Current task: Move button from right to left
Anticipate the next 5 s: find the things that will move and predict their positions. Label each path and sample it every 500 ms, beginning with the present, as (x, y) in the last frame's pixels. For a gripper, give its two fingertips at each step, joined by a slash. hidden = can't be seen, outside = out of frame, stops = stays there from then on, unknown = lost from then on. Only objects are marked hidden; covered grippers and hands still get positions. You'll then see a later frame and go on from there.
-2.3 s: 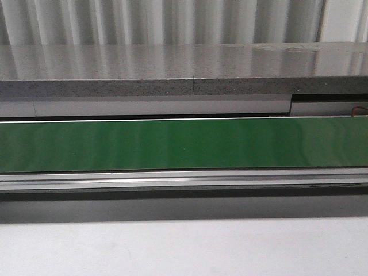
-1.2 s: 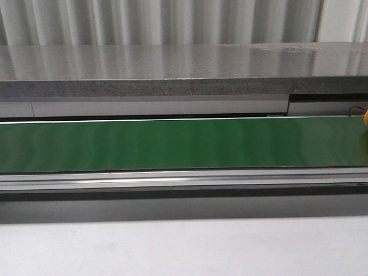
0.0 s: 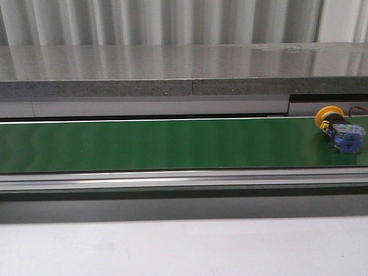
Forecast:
yellow push button with blue base: (340, 130) (319, 130) (297, 131) (275, 131) (253, 131) (232, 132) (210, 132) (188, 133) (169, 133) (154, 130) (153, 114)
robot's left gripper: outside outside outside outside outside outside outside (73, 115)/(118, 105) (143, 148)/(186, 141) (147, 158)/(185, 153) (149, 154)/(171, 152)

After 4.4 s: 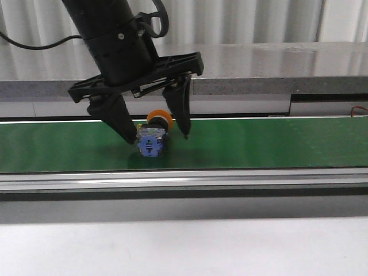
yellow push button with blue base: (154, 133) (153, 118) (99, 88) hidden hidden hidden hidden hidden hidden hidden hidden
robot's left gripper: (145, 157)/(188, 151) (151, 157)/(172, 155) (104, 104)/(125, 100) outside outside outside outside outside outside outside outside

